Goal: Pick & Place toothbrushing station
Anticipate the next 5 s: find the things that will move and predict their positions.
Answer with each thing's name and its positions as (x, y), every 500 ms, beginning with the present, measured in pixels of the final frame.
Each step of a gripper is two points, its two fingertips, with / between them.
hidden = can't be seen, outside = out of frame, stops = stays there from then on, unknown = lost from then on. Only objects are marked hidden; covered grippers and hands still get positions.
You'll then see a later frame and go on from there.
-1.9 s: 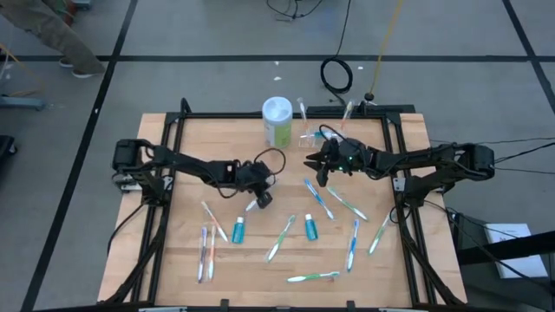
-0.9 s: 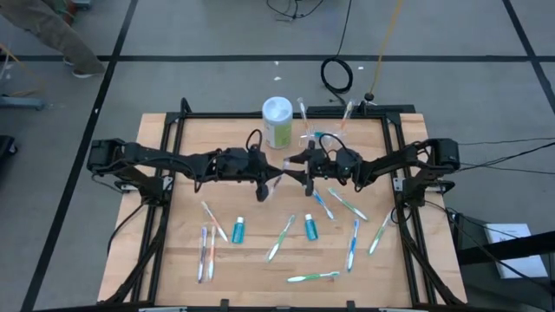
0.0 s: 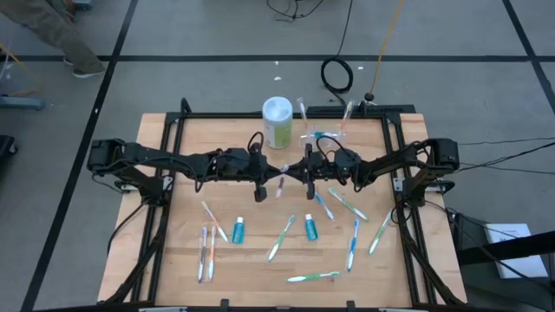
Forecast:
purple toothbrush: (282, 180) (292, 157) (314, 124) (310, 131) (310, 136) (308, 139) (305, 139) stops
robot's left gripper: (282, 172)/(282, 173) (270, 160)/(273, 170) (270, 158)/(273, 168) (272, 157)/(275, 167) stops
robot's right gripper: (283, 170)/(283, 170) (294, 147)/(294, 146) (318, 114)/(318, 114) (311, 125)/(312, 124) (308, 131)/(309, 130) (306, 132)/(307, 130) (302, 137)/(306, 131) (297, 140)/(303, 132) (297, 151)/(302, 142) (323, 195)/(328, 187) (336, 199)/(342, 192)

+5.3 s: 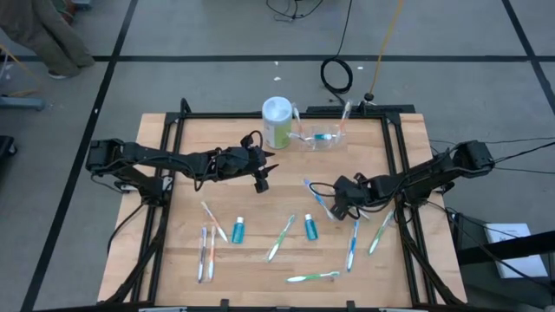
green toothbrush: (349, 205) (344, 174) (340, 143) (336, 113) (344, 122) (346, 128) stops
robot's left gripper: (275, 154)/(278, 164) (275, 155)/(279, 164) (275, 155)/(279, 164) (275, 155)/(279, 164) (274, 156)/(277, 166) (274, 157)/(277, 166) (274, 157)/(277, 166) (272, 158)/(276, 167) (250, 170)/(254, 178) (205, 195)/(212, 201) (193, 207)/(202, 211)
robot's right gripper: (341, 198)/(345, 193) (329, 161)/(329, 161) (332, 111)/(332, 111) (332, 103)/(332, 103) (340, 112)/(341, 112) (349, 124)/(351, 123) (341, 134)/(348, 130) (346, 135)/(356, 129) (342, 142)/(351, 134) stops

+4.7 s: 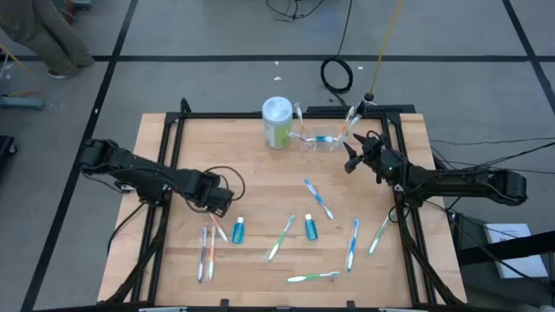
purple toothbrush: (303, 140) (303, 140) (303, 140) (303, 140) (303, 140) (303, 140) (303, 140) hidden hidden hidden (287, 150)
orange toothbrush: (214, 221) (220, 220) (225, 220) (231, 219) (258, 193) (295, 153) (319, 128) (317, 127) (315, 125) stops
robot's left gripper: (199, 199)/(208, 204) (202, 207)/(211, 211) (232, 198)/(239, 202) (230, 203)/(235, 208) (254, 188)/(254, 188) (297, 144)/(297, 145) (325, 122)/(325, 122) (323, 124)/(324, 125) (317, 131)/(319, 134) (310, 118)/(315, 126) (319, 131)/(321, 136)

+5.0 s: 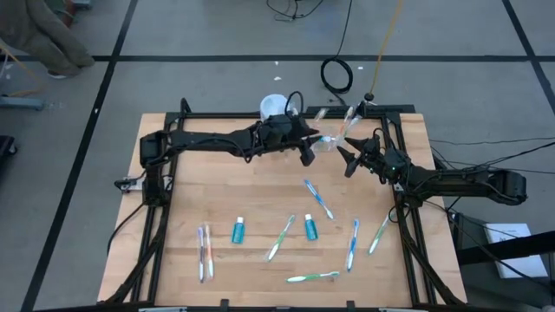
purple toothbrush: (287, 150) (245, 172) (245, 172) (245, 172) (245, 172) (245, 172) (246, 171) (248, 169) (251, 167) (259, 159) (272, 147)
robot's left gripper: (319, 131)/(321, 136) (302, 151)/(303, 153) (258, 164)/(261, 169) (240, 169)/(246, 169) (236, 173)/(242, 172) (233, 171)/(239, 169) (234, 174)/(239, 170) (241, 165)/(245, 161) (242, 161)/(246, 157) (245, 151)/(246, 151) (275, 132)/(275, 132)
robot's right gripper: (338, 146)/(345, 139) (336, 149)/(343, 141) (336, 150)/(342, 142) (334, 154)/(340, 146) (334, 154)/(340, 146) (333, 156)/(338, 148) (331, 166)/(335, 157) (329, 179)/(331, 169) (329, 179)/(331, 169) (329, 179)/(331, 169) (330, 171)/(332, 161)

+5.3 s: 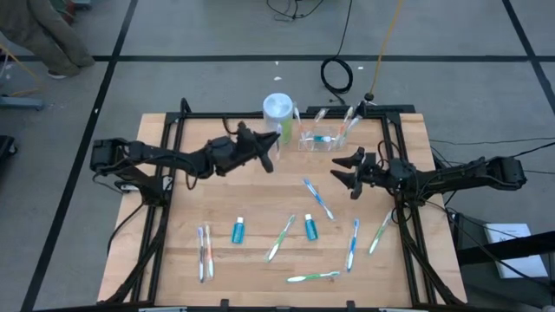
purple toothbrush: (278, 141) (307, 130) (314, 128) (315, 129) (316, 129) stops
robot's left gripper: (279, 134)/(280, 134) (310, 128)/(310, 128) (317, 113)/(317, 113) (311, 121)/(313, 123) (308, 124)/(311, 127) (306, 118)/(314, 126) (293, 107)/(301, 117) (264, 117)/(272, 126) (257, 137)/(262, 148) (247, 132)/(252, 144) (246, 134)/(251, 145)
robot's right gripper: (331, 170)/(332, 160) (331, 164)/(333, 156) (331, 162)/(334, 153) (331, 163)/(334, 154) (330, 164)/(333, 155) (330, 165)/(333, 156) (328, 176)/(331, 167) (327, 196)/(328, 187) (304, 218)/(302, 206) (312, 204)/(308, 195) (331, 203)/(324, 197)

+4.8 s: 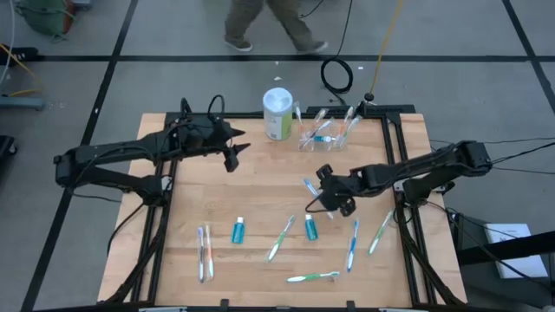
blue toothbrush: (319, 199) (321, 199) (323, 199) (325, 182) (327, 153) (332, 127) (334, 122) (339, 124) stops
robot's right gripper: (324, 197)/(320, 190) (328, 208)/(321, 205) (329, 212)/(324, 211) (320, 208)/(320, 207) (324, 145)/(324, 145) (333, 120)/(333, 120) (331, 116)/(332, 116) (340, 118)/(341, 118) (344, 124)/(345, 124) (341, 127)/(348, 125) (344, 122)/(355, 118)

